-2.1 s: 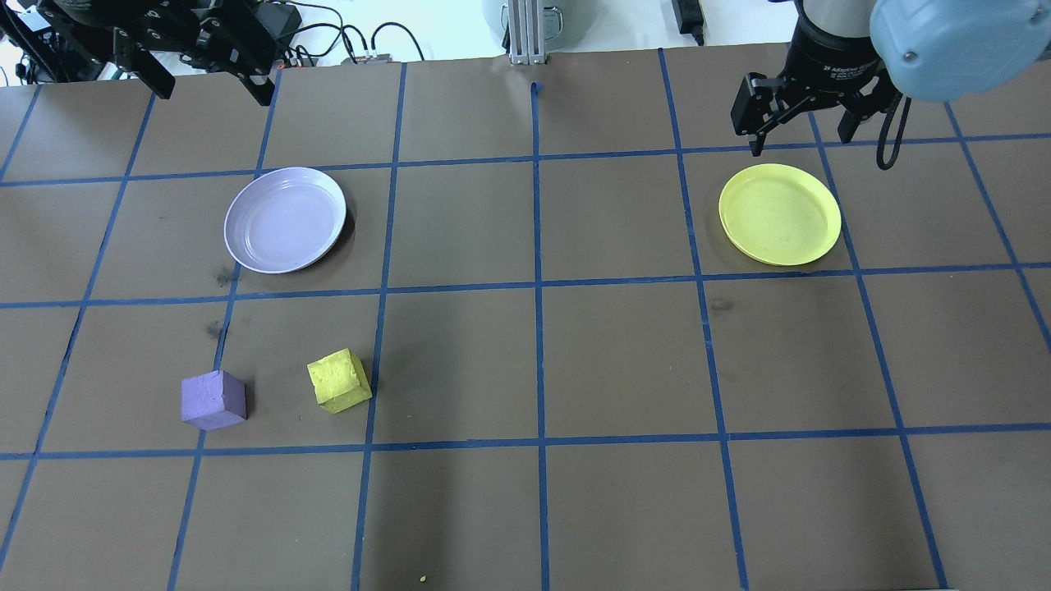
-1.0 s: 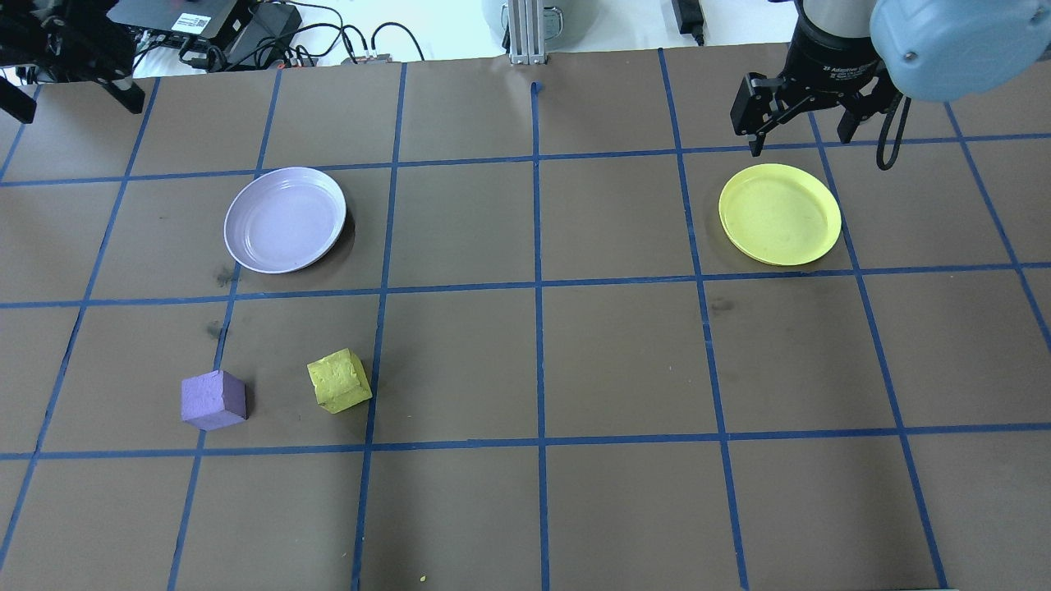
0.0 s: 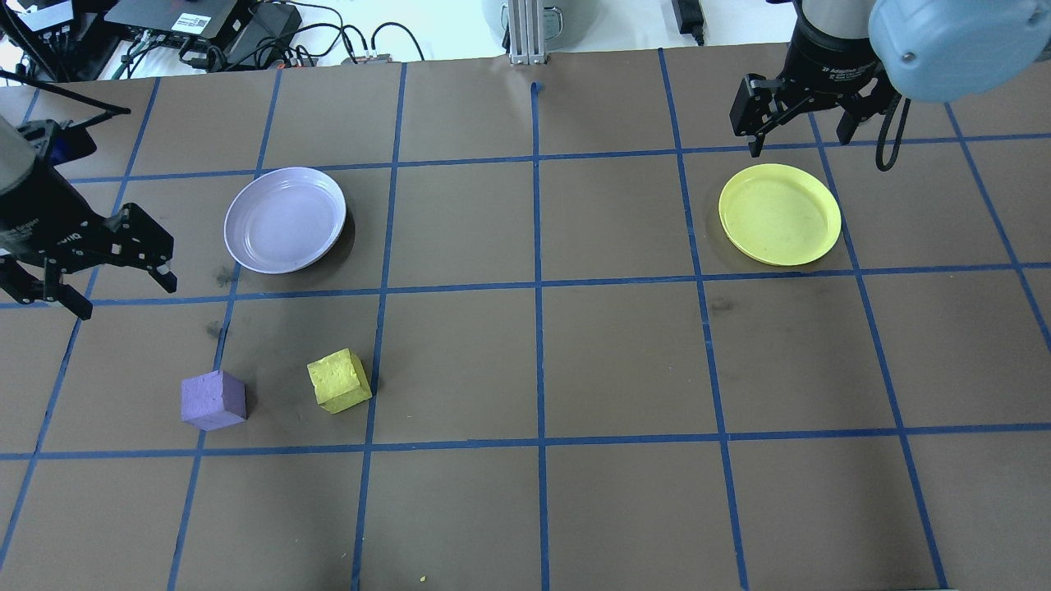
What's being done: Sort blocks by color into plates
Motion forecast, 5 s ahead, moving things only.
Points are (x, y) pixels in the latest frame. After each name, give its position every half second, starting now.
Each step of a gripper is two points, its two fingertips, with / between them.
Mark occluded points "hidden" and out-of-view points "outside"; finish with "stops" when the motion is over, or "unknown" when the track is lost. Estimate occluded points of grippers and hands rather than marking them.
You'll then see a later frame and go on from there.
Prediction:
purple block: (213, 399) (213, 399) (213, 399) (213, 399) (213, 399) (213, 399) (212, 400) (209, 401) (173, 370) (184, 270) (211, 213)
robot's left gripper: (86, 308)/(167, 283) (114, 342)/(188, 319) (160, 373)/(227, 348) (170, 385)/(234, 364) (163, 395)/(226, 374) (168, 398)/(230, 378) (201, 399)/(211, 396) (202, 395)/(202, 395) (169, 376)/(169, 376) (166, 261)/(166, 261) (205, 206)/(205, 206)
robot's right gripper: (757, 149)/(839, 137) (757, 149)/(839, 138) (757, 150)/(839, 139) (756, 157)/(837, 146) (756, 156)/(837, 145) (739, 155)/(819, 148) (739, 157)/(819, 149) (741, 156)/(821, 149) (744, 148)/(826, 141) (763, 133)/(854, 125) (749, 136)/(837, 130)

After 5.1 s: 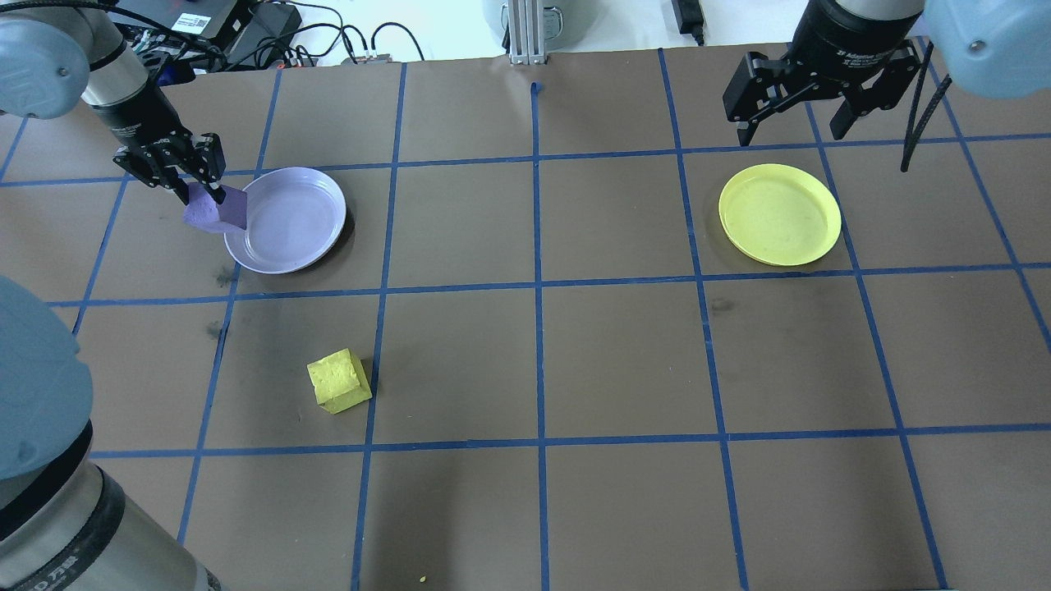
purple block: (215, 207) (240, 198) (270, 194) (286, 195) stops
robot's left gripper: (207, 203)/(207, 203) (213, 189)/(257, 187) (215, 180)/(271, 179) (206, 170)/(264, 170) (204, 216)/(267, 206) (225, 295)/(293, 270) (270, 347)/(332, 317) (290, 366)/(349, 341) (300, 386)/(356, 365) (296, 394)/(353, 374) (287, 396)/(344, 376)
robot's right gripper: (747, 136)/(834, 131) (744, 133)/(829, 128) (742, 137)/(826, 133) (741, 144)/(825, 139) (741, 147)/(825, 142) (743, 151)/(826, 146) (740, 152)/(822, 147) stops

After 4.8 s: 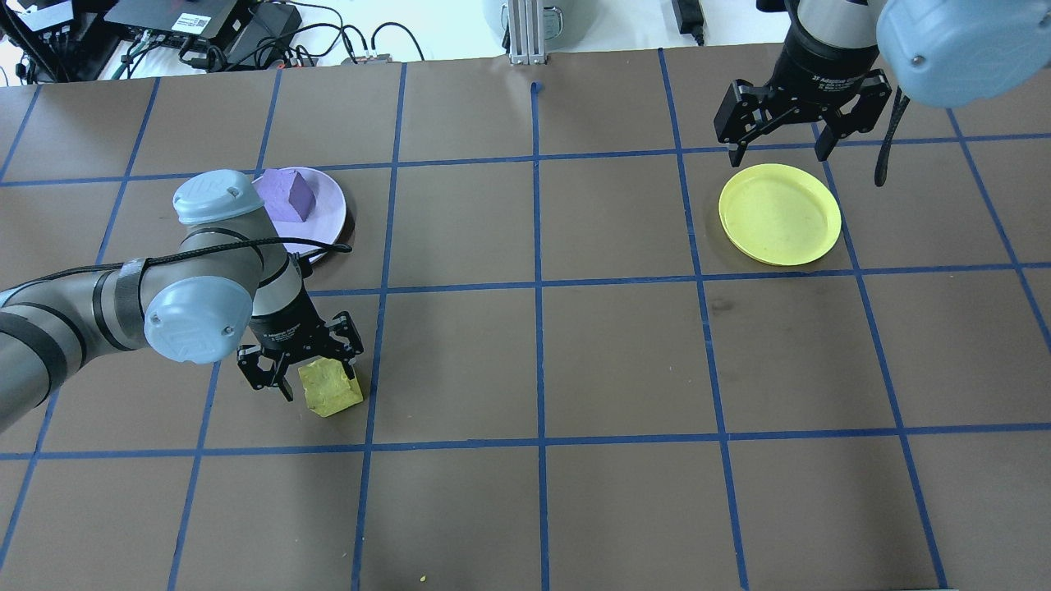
yellow block: (330, 386) (317, 387) (317, 388) (325, 384) (377, 367) (474, 349) (544, 330) (581, 319) (596, 304) stops
robot's left gripper: (293, 396)/(349, 376) (279, 395)/(335, 376) (314, 389)/(314, 389) (316, 388)/(316, 388) (363, 363)/(363, 363) (476, 357)/(476, 357) (537, 328)/(553, 325) (550, 323)/(611, 310) (570, 305)/(629, 290) (557, 278)/(620, 265) (400, 186)/(473, 183)
robot's right gripper: (737, 159)/(817, 154) (738, 157)/(818, 153) (760, 161)/(843, 151) (762, 160)/(845, 150) (741, 154)/(821, 147) (741, 150)/(821, 144) (764, 143)/(843, 137) (769, 144)/(848, 137) (771, 145)/(849, 138) (772, 135)/(852, 129) (763, 138)/(840, 129)

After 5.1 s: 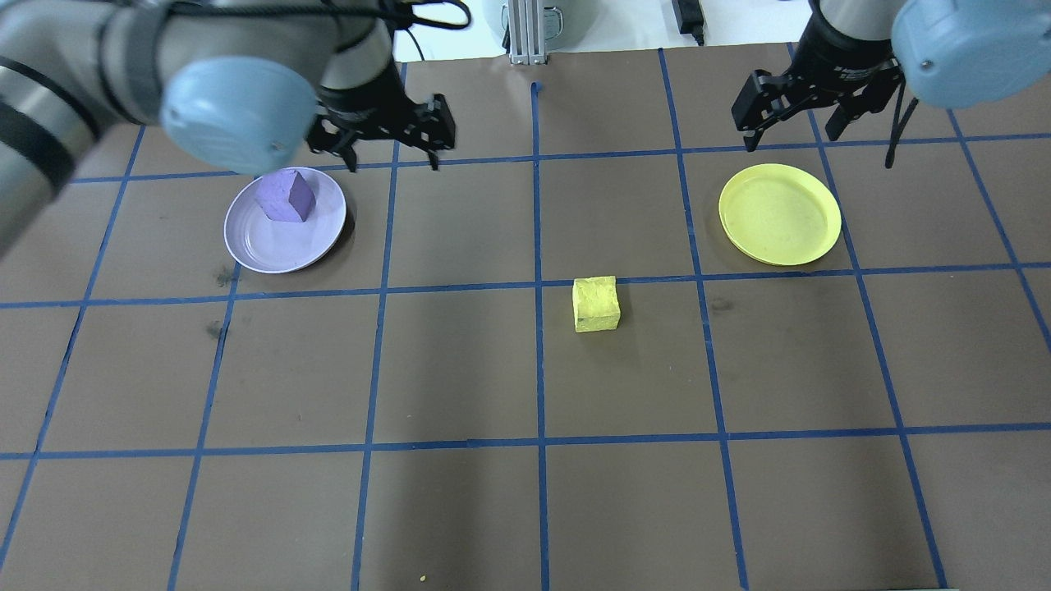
yellow block: (596, 304) (596, 304) (596, 304) (596, 304) (596, 304) (597, 302) (610, 278) (666, 217) (760, 173) (782, 184) (780, 191)
robot's left gripper: (370, 172)/(445, 170) (214, 98)/(309, 95) (226, 80)/(320, 73) (229, 72)/(321, 71) (243, 104)/(327, 113) (255, 139)/(337, 145) (257, 154)/(339, 158) stops
robot's right gripper: (755, 142)/(831, 132) (649, 205)/(721, 198) (586, 266)/(651, 260) (577, 283)/(638, 279) (565, 292)/(625, 290) (597, 309)/(597, 309) (599, 293)/(599, 293) (672, 201)/(672, 201) (765, 162)/(766, 162) (757, 189)/(814, 177) (762, 185)/(819, 170)

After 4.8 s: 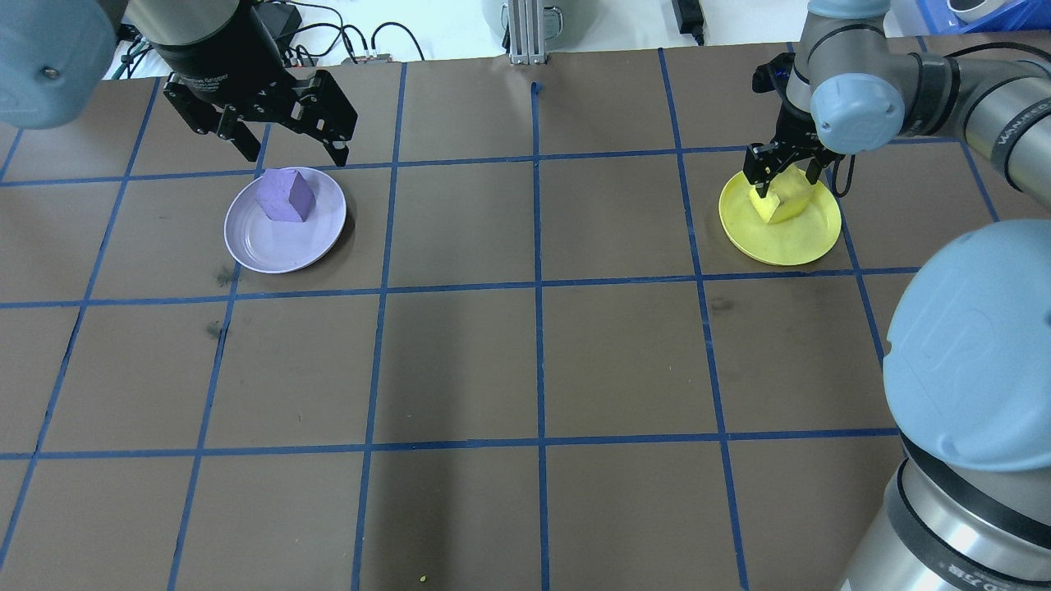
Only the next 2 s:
robot's right gripper: (759, 193)/(815, 178) (779, 155)/(843, 139) (773, 121)/(856, 120) (684, 137)/(769, 136) (671, 140)/(755, 139)

